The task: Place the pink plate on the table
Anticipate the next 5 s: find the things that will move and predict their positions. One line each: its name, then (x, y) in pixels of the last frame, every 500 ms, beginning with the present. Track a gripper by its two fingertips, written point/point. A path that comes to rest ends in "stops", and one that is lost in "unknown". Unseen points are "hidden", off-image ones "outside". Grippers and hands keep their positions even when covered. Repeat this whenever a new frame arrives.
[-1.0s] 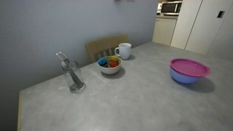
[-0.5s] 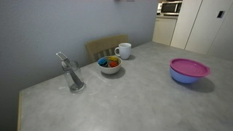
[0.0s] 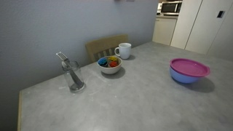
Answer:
pink plate: (190, 67) (190, 67) (190, 67) (190, 67) (190, 67) (190, 67) (190, 67) (190, 67) (194, 68) (200, 61) (184, 58)
black robot gripper: outside outside outside outside (217, 44)/(226, 47) (196, 57)/(204, 60) (190, 63)/(196, 64) (191, 64)/(194, 63) (196, 63)/(197, 62) (200, 56)/(201, 55) (185, 51)/(185, 51)

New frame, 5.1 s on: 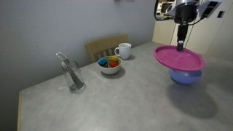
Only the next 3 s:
pink plate: (179, 58) (160, 66) (150, 82) (150, 90) (151, 95) stops
black robot gripper: (179, 50)/(180, 50) (162, 54)/(163, 53) (150, 68)/(150, 68) (149, 77)/(149, 76) (150, 76)/(151, 74) (152, 66)/(153, 64) (166, 44)/(164, 43)

